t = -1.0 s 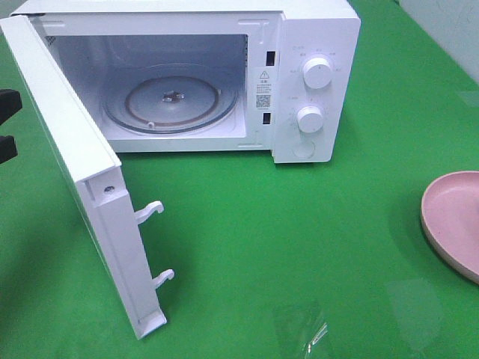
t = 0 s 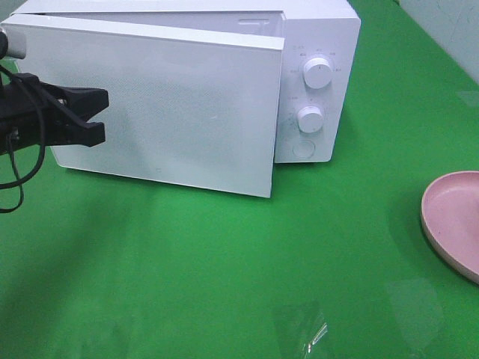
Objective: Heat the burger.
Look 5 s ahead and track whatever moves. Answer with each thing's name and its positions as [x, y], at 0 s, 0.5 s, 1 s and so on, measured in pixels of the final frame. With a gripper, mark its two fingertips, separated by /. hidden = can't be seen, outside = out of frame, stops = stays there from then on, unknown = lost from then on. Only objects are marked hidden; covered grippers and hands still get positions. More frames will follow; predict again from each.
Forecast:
white microwave door: [153, 106] [151, 99] [151, 98] [151, 95] stops
black robot gripper: [108, 98]/[104, 132] [155, 87]/[159, 118] [194, 86]/[203, 114] [232, 87]/[242, 117] [253, 85]/[264, 114] [258, 83]/[271, 108] [252, 111]/[254, 133] [195, 159]/[186, 193] outside outside outside

